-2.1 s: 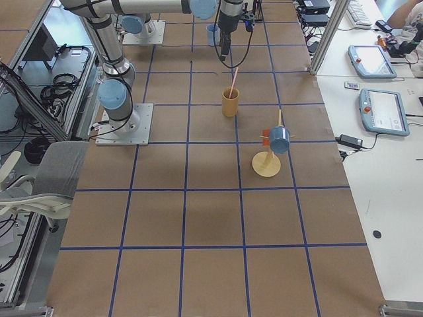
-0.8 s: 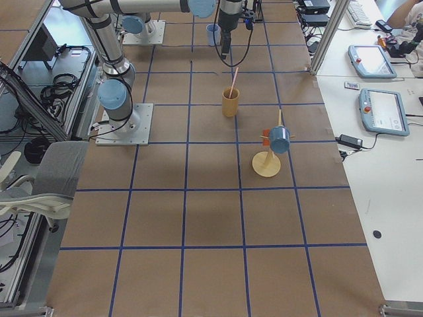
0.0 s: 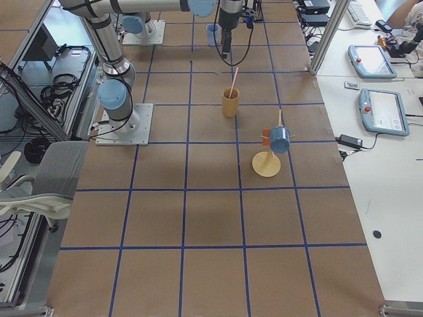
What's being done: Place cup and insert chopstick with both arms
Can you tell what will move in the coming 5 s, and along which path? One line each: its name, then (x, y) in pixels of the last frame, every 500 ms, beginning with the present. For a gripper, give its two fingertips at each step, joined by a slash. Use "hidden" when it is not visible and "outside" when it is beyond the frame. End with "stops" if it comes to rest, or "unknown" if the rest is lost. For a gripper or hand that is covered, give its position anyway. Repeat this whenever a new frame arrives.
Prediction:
robot's left gripper: outside outside outside outside outside outside outside outside/(214, 5) (215, 15)/(213, 22) (211, 25)/(209, 33) (210, 28)/(209, 34)
robot's right gripper: (223, 45)/(224, 58) (223, 44)/(224, 57) (223, 44)/(224, 57) (223, 44)/(224, 57) (223, 46)/(224, 59) (227, 49)/(228, 62) (236, 54)/(239, 66) (236, 63)/(239, 75) (233, 69)/(236, 79) (233, 71)/(236, 78) (235, 72)/(236, 75)

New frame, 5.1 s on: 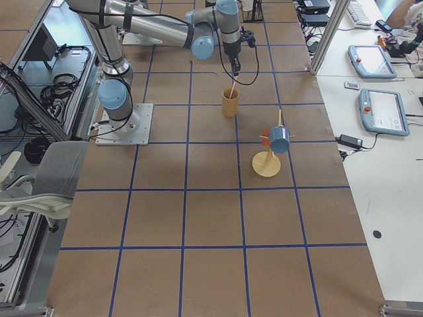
light blue cup: (217, 38) (219, 39) (221, 40) (224, 49) (228, 57) (229, 62) stops
pink chopstick: (232, 91) (232, 91) (232, 91) (230, 89) (227, 86) (228, 85) (230, 84) (233, 83) (239, 76) (246, 56) (250, 40)
tan cylindrical holder: (230, 102) (230, 102) (230, 101) (225, 99) (220, 96) (218, 95) (219, 97) stops
robot's left gripper: (210, 28)/(209, 34) (210, 32)/(210, 32) (216, 28)/(216, 29) (225, 34)/(226, 35) (230, 51)/(230, 51) (230, 56)/(230, 57) (228, 56)/(231, 60) (228, 53)/(234, 60) (238, 35)/(244, 42) (239, 6)/(241, 13) outside
robot's right gripper: (235, 72)/(237, 75) (237, 72)/(238, 75) (237, 71)/(239, 74) (238, 70)/(239, 73) (239, 70)/(240, 72) (241, 69)/(241, 70) (243, 67)/(244, 68) (246, 64)/(247, 65) (253, 54)/(254, 55) (259, 33)/(259, 34) (261, 12)/(262, 13)

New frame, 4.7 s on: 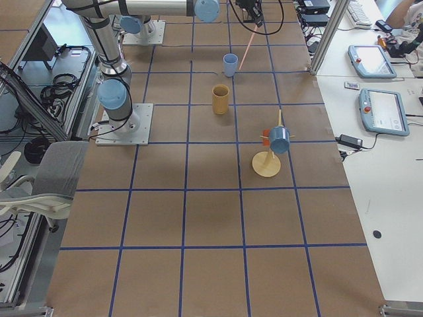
pink chopstick: (248, 48) (251, 36) (250, 34) (245, 38) (240, 40) (239, 45) (239, 51) (239, 56) stops
robot's left gripper: outside/(237, 4) outside outside outside stops
robot's right gripper: (259, 24)/(260, 25) (260, 10)/(261, 11) (257, 16)/(258, 17) (252, 17)/(253, 18) (248, 19)/(249, 20) (246, 22)/(246, 23) (243, 22)/(246, 25) (240, 19)/(247, 29) (230, 23)/(236, 35) (217, 29)/(220, 42) (212, 34)/(212, 47)

